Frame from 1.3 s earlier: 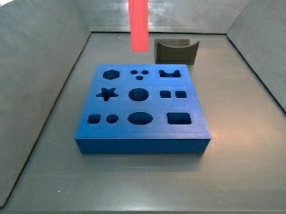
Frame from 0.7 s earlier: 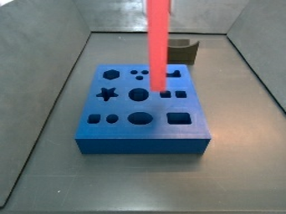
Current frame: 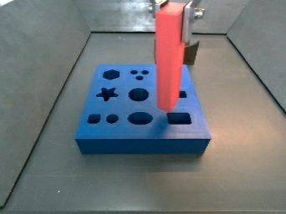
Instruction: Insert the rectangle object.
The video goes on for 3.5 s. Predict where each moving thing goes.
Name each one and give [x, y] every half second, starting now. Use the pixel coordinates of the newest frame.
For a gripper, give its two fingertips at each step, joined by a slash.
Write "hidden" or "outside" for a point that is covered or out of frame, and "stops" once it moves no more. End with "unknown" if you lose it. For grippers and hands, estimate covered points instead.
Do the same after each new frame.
red rectangular peg: [170, 59] [175, 64] [180, 69] [183, 74] [184, 78] [186, 83] [184, 94] [180, 103]
robot gripper: [186, 42]/[160, 36] [191, 49]/[169, 41] [196, 57]/[178, 47] [198, 63]/[184, 52] [197, 68]/[187, 56] [199, 74]/[191, 61] [196, 86]/[189, 73] [190, 96]/[185, 84]

